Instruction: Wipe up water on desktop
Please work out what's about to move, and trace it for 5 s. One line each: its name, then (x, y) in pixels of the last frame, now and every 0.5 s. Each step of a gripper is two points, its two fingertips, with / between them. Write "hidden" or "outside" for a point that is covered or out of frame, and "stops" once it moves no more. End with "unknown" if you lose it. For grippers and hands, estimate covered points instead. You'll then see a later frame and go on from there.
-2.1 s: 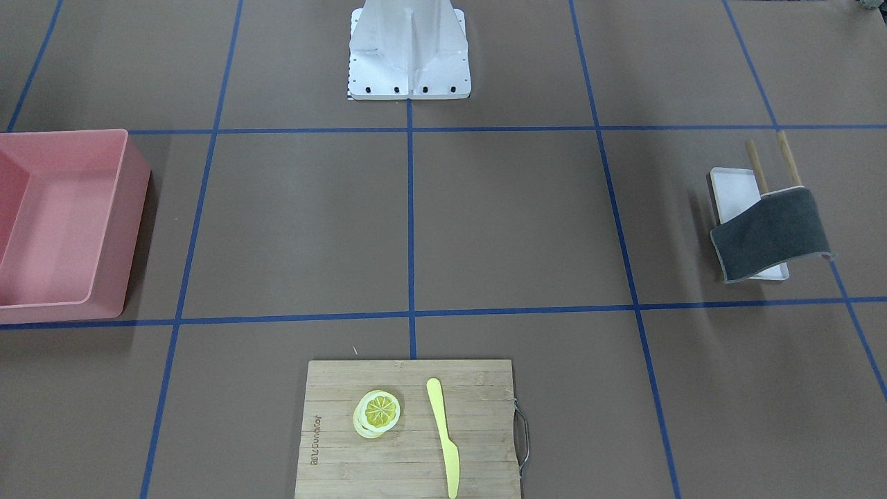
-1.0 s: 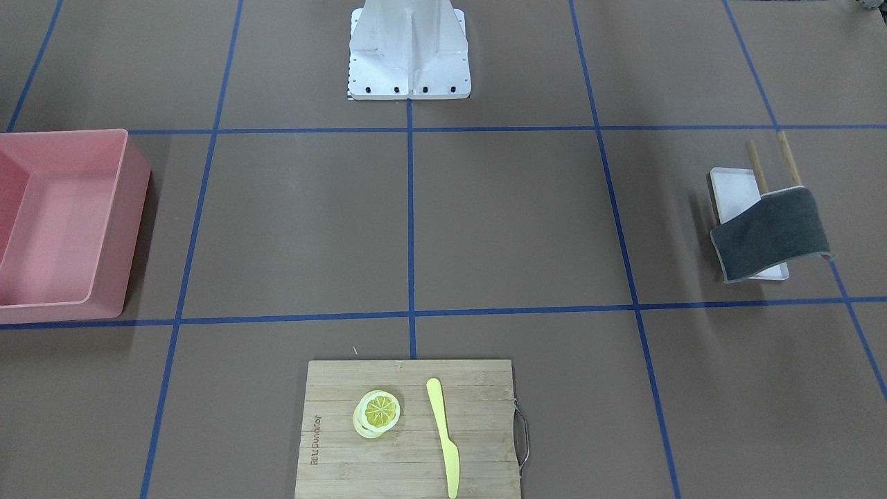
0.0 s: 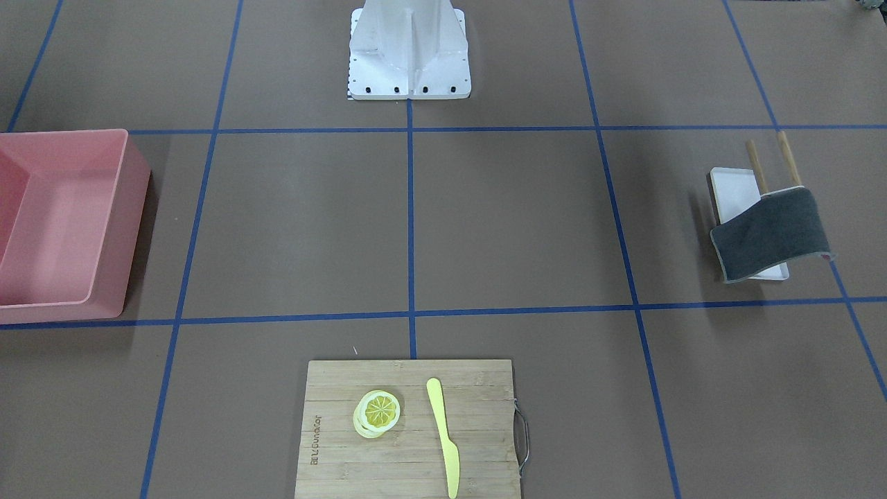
robot's left gripper: outside outside outside outside/(881, 226) (850, 233)/(813, 225) (832, 235)/(798, 227) (822, 237)/(802, 231) (810, 230)/(798, 226) (810, 227)/(794, 220) (816, 227)/(803, 222) (824, 227)/(814, 223)

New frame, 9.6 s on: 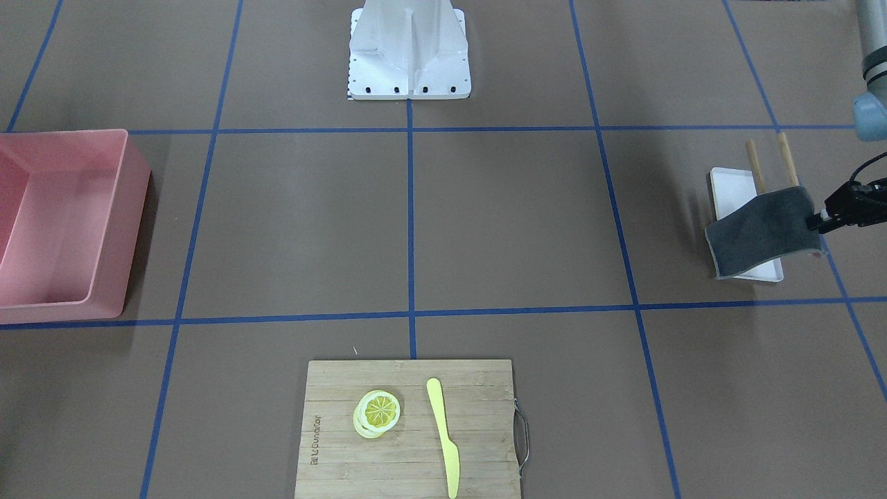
dark grey cloth: (762, 231) (764, 231) (768, 231) (773, 231) (781, 232) (792, 234) (738, 248) (629, 263) (528, 259) (437, 243) (371, 225)
robot's left gripper: (818, 230)/(809, 226) (816, 230)/(809, 227) (812, 228)/(811, 228) (811, 227)/(810, 226) (836, 218)/(836, 218) (860, 213)/(860, 213) (803, 232)/(802, 232) (655, 254)/(654, 254) (547, 249)/(546, 249) (448, 230)/(447, 231) (374, 204)/(373, 204)
robot's right gripper: outside outside outside outside outside outside (10, 199)/outside (184, 161)/(119, 189) (245, 157)/(186, 192) (270, 149)/(214, 192) (325, 139)/(276, 183)

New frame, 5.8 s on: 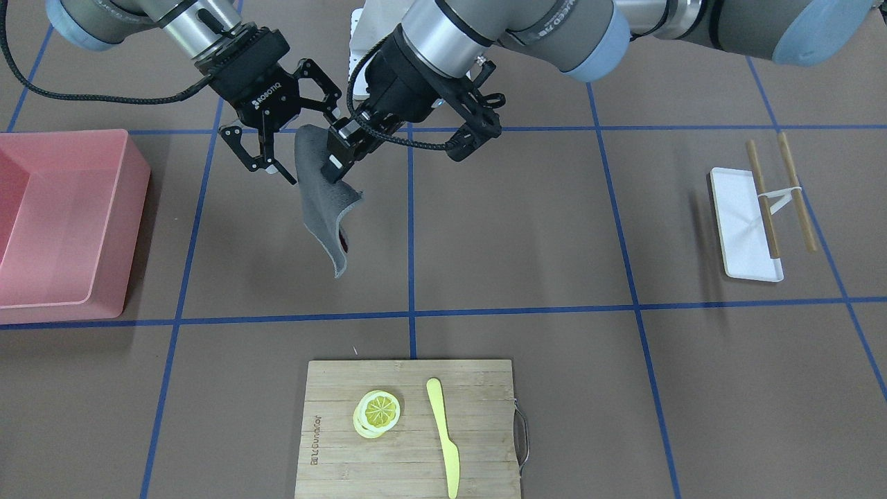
dark grey cloth: (326, 198) (325, 192) (322, 187) (296, 197) (270, 207) (242, 220) (213, 240) (202, 254) (217, 258) (241, 253) (280, 236)
robot's left gripper: (330, 178)/(329, 178) (321, 169)/(321, 170) (323, 169)/(322, 169) (330, 172)/(328, 173) (393, 174)/(357, 180) (506, 199)/(471, 212) (595, 222)/(568, 239) (631, 227)/(605, 242) (647, 232)/(620, 246) (668, 237)/(643, 250) (684, 242)/(660, 256)
robot's right gripper: (345, 139)/(297, 182) (341, 149)/(298, 185) (325, 170)/(317, 177) (321, 172)/(318, 174) (308, 180)/(305, 182) (221, 208)/(217, 210) (168, 222)/(165, 223) (193, 241)/(190, 242) (216, 250)/(214, 252) (258, 236)/(256, 238) (293, 217)/(291, 219)

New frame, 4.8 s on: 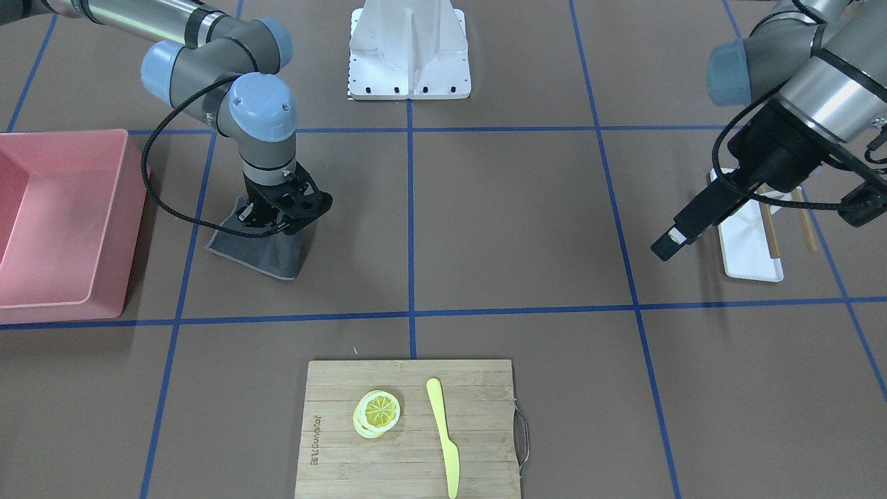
dark grey cloth: (262, 244) (310, 224) (356, 205) (389, 179) (352, 206) (313, 234) (261, 252) (206, 265) (127, 248) (49, 232) (29, 233)
robot's right gripper: (279, 225)/(277, 226) (320, 206)/(318, 208) (367, 180)/(365, 182) (395, 157)/(393, 159) (354, 187)/(352, 189) (306, 225)/(304, 226) (260, 245)/(258, 246) (198, 261)/(195, 262) (130, 258)/(128, 259) (11, 221)/(10, 222) outside

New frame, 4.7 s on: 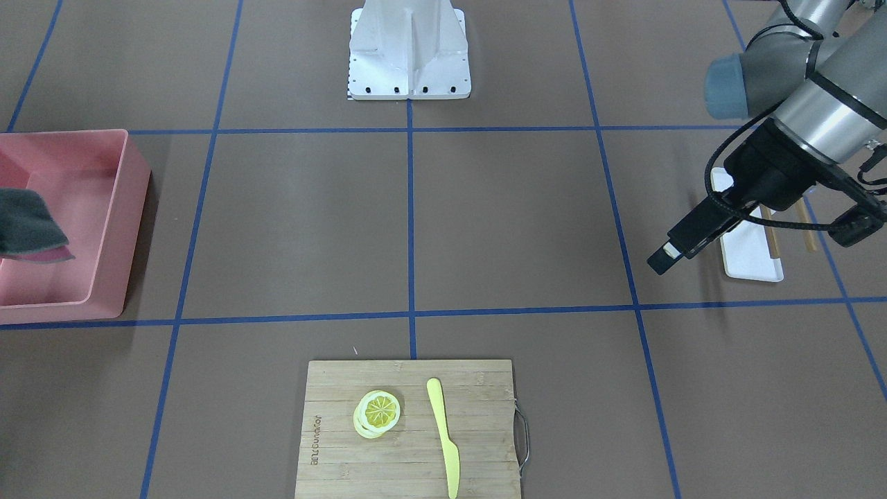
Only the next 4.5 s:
dark grey cloth: (22, 226) (33, 237) (44, 248) (55, 259) stops
robot's left gripper: (682, 255)/(654, 268) (682, 253)/(653, 265) (684, 252)/(654, 262) (699, 254)/(670, 264) (834, 264)/(796, 266) outside outside outside outside outside

